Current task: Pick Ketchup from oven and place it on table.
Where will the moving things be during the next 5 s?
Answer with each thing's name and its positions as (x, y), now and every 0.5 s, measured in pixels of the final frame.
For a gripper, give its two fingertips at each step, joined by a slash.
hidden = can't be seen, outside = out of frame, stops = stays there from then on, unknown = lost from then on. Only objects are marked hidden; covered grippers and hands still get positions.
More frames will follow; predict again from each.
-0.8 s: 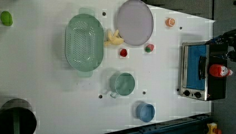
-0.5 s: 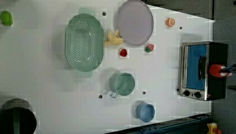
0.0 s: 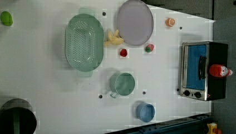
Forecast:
red plush ketchup bottle: (220, 71) (220, 71) (220, 71) (220, 71) (223, 72) (233, 70) (216, 56) (191, 59) (167, 72) (161, 70) (155, 67)
black robot gripper: outside outside (229, 78)/(229, 61) (228, 78)/(228, 63) (226, 78)/(226, 66) outside (214, 56)/(204, 44) (196, 65)/(186, 54) (173, 76)/(165, 66) (187, 64)/(179, 52) (201, 53)/(194, 37)

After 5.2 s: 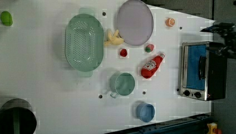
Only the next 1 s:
black robot gripper: (206, 48)/(200, 31) (210, 55)/(203, 37) (213, 61)/(206, 43)

